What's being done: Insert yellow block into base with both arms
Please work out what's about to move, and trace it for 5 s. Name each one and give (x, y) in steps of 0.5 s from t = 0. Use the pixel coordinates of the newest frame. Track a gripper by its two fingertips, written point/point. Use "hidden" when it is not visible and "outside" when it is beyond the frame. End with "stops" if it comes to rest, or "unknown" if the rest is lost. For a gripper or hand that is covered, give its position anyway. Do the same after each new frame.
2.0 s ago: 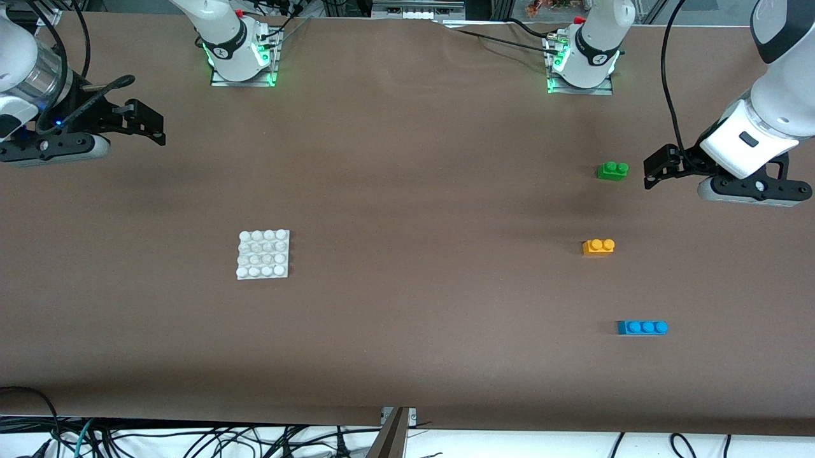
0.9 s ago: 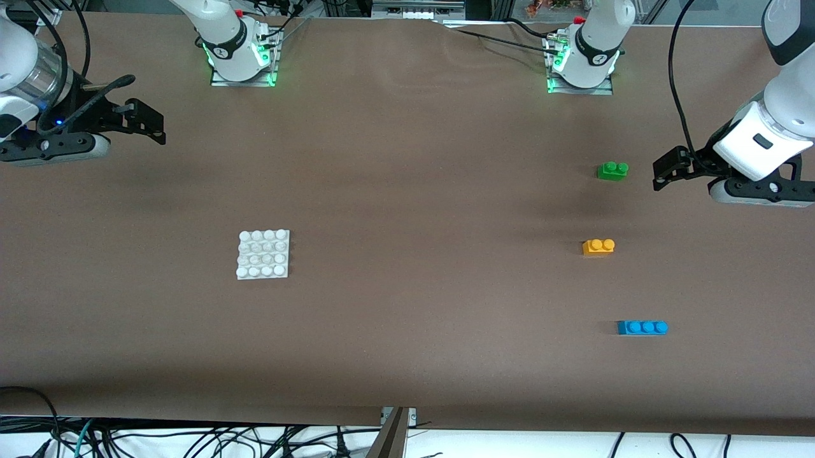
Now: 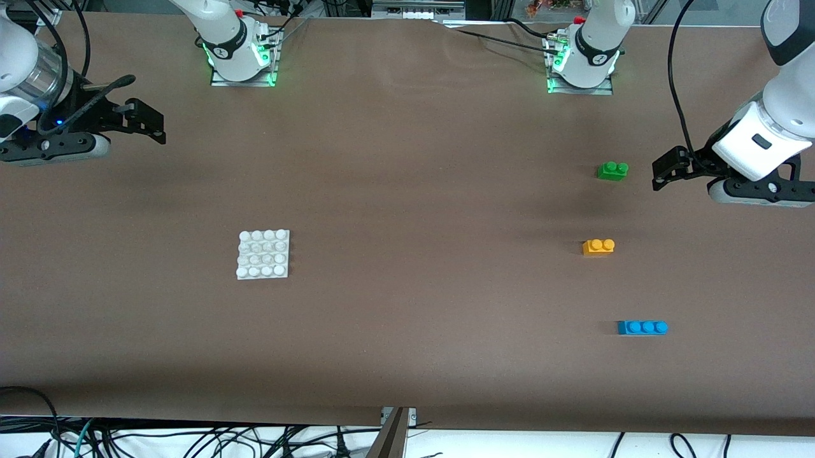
robot's right gripper: (112, 146)/(162, 140) (112, 146)/(162, 140) (112, 146)/(162, 140) (114, 148)/(164, 142) (146, 199)/(190, 195) (170, 225)/(210, 222) (200, 244)/(236, 243) (216, 257)/(249, 257) (221, 260)/(253, 261) (229, 256)/(260, 257) (233, 257)/(261, 257)

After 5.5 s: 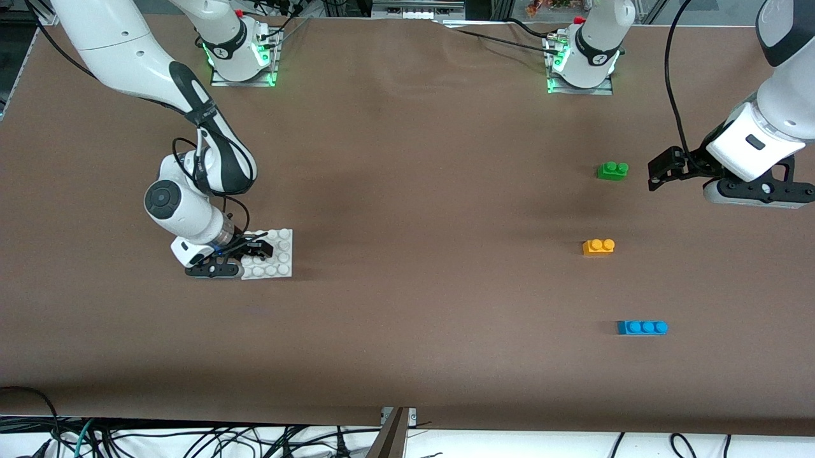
white studded base: (267, 253) (302, 249) (337, 244) (370, 238) (403, 231) (435, 224) (443, 223) stops
robot's left gripper: (651, 186)/(701, 190) (651, 186)/(701, 190) (651, 186)/(701, 190) (651, 186)/(701, 190) (650, 187)/(700, 191) (650, 187)/(700, 191) (650, 187)/(700, 191) (647, 192)/(696, 195) (647, 195)/(695, 198) (628, 216)/(672, 219) (605, 243)/(643, 246)
robot's right gripper: (243, 257)/(264, 257) (262, 257)/(284, 257) (309, 247)/(330, 247) (356, 242)/(378, 242) (400, 231)/(421, 230) (421, 222)/(439, 222) (400, 234)/(432, 237) (299, 239)/(336, 249) (142, 176)/(189, 177) (116, 160)/(163, 161) (119, 157)/(166, 158)

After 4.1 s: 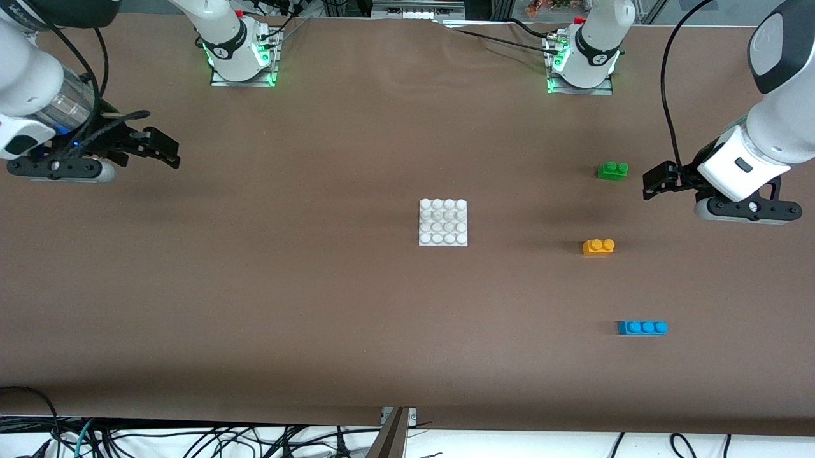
yellow block: (599, 247) (599, 247) (599, 247) (599, 247) (599, 247) (598, 247) (597, 245) (597, 242) (596, 237) (522, 226) hidden
robot's left gripper: (646, 195)/(693, 199) (619, 229)/(661, 231) (601, 245)/(638, 247) (589, 246)/(623, 248) (585, 248)/(618, 249) (585, 248)/(613, 249) (587, 247)/(610, 248) (588, 245)/(610, 246) (590, 238)/(614, 240) (518, 226)/(544, 226) (441, 218)/(465, 218)

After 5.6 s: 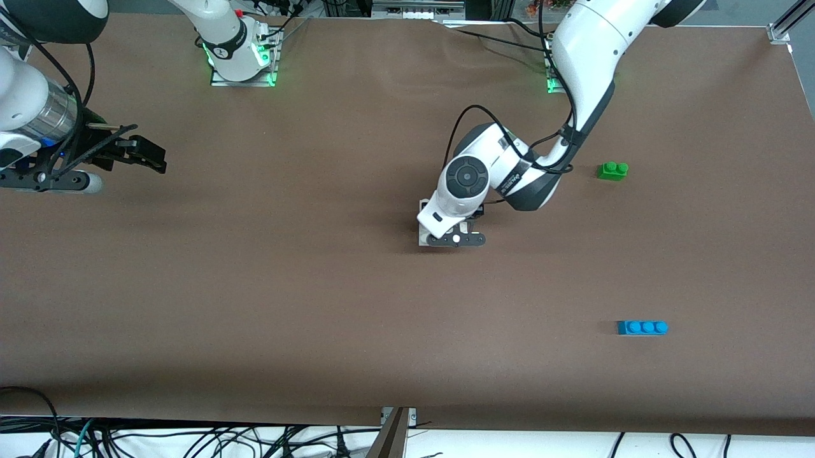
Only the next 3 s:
robot's left gripper: (436, 216)/(459, 216) (432, 215)/(454, 214) (432, 216)/(456, 216) (434, 214)/(470, 212) (495, 212)/(538, 206) (588, 180)/(637, 180) (659, 184)/(707, 186)

